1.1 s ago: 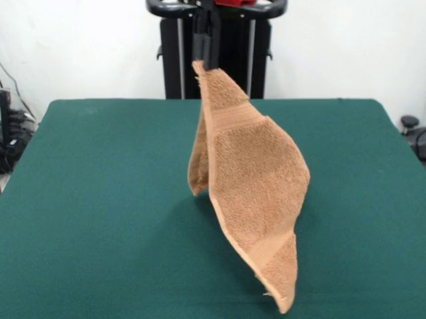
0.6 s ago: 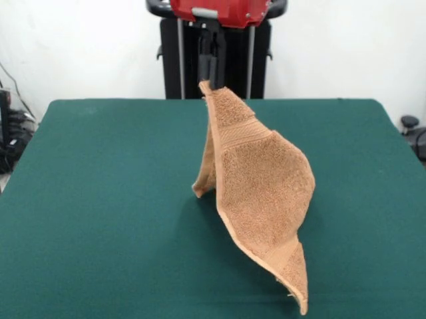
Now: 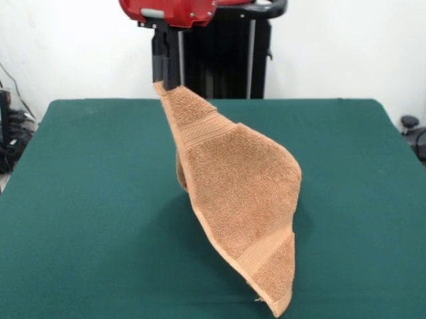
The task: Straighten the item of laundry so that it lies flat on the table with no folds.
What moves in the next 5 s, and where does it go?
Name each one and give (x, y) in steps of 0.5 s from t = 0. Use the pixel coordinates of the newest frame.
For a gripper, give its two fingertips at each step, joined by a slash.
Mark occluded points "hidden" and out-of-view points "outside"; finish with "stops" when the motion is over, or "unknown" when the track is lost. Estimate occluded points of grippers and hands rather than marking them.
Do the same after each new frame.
orange towel: (241, 187) (236, 188) (233, 189) (220, 193) (214, 196) (215, 196) (211, 194) (205, 193) (208, 200) (213, 207) (211, 212)
gripper: (167, 86)/(167, 86) (156, 88)/(156, 88) (151, 92)/(151, 92) (126, 95)/(126, 95) (109, 100)/(109, 100) (120, 102)/(120, 102) (113, 93)/(113, 93) (107, 95)/(107, 95) (111, 110)/(111, 110) (124, 118)/(124, 118) (124, 127)/(124, 127)

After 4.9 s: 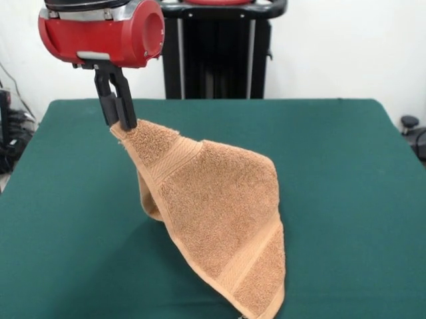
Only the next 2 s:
orange towel: (212, 211) (207, 213) (194, 216) (182, 218) (180, 219)
gripper: (124, 125)/(124, 125) (116, 130)/(116, 130) (92, 136)/(92, 136) (69, 144)/(69, 144) (64, 148)/(64, 148)

